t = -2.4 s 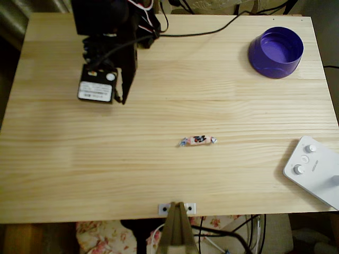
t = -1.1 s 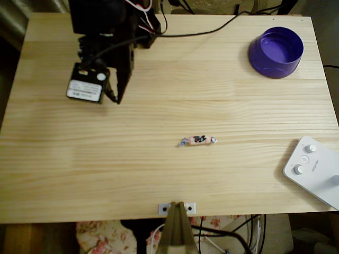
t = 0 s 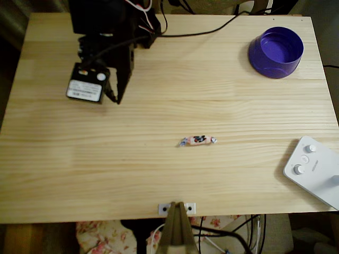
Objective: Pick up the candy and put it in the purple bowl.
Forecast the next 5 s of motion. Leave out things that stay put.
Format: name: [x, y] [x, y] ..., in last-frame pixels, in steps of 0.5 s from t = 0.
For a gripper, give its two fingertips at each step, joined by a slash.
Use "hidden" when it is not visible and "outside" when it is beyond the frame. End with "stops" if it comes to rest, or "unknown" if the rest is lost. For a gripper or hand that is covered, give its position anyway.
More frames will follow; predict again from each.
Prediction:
gripper: [119, 104]/[118, 104] [119, 104]/[118, 104] [119, 104]/[118, 104] [114, 104]/[114, 103] [116, 104]/[115, 104] [116, 103]/[115, 103] [136, 121]/[136, 121] [162, 143]/[162, 143] [197, 126]/[196, 127] [204, 129]/[204, 130] [200, 137]/[198, 145]

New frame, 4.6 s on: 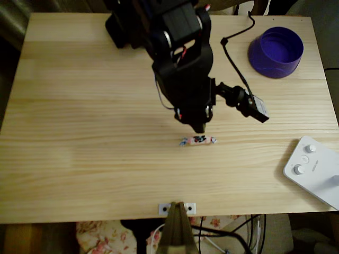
pink wrapped candy: [198, 141] [198, 141] [198, 141] [198, 141] [198, 141] [199, 142] [199, 143] [202, 122] [205, 101] [237, 64] [269, 27]
gripper: [203, 132]/[203, 132] [199, 137]/[196, 146] [198, 136]/[194, 152] [200, 132]/[196, 151] [201, 136]/[197, 155] [199, 141]/[196, 157] [200, 141]/[198, 146] [199, 136]/[197, 140] [206, 99]/[203, 104] [226, 41]/[223, 46] outside/[272, 4]

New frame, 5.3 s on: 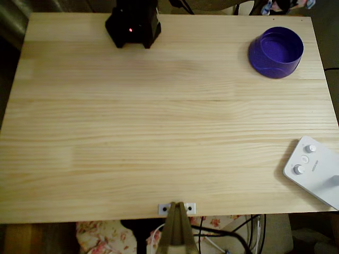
pink wrapped candy: [288, 5] [284, 19] [280, 34] [276, 48] [279, 49] [282, 51] [285, 52] stops
gripper: [291, 1]/[290, 7] [294, 12]/[294, 18] [300, 20]/[299, 26] [300, 26]/[299, 39] [289, 36]/[289, 37] [260, 71]/[259, 71] [209, 98]/[209, 98] [154, 118]/[154, 118] [126, 107]/[126, 107] [124, 101]/[124, 101] [123, 100]/[123, 100]

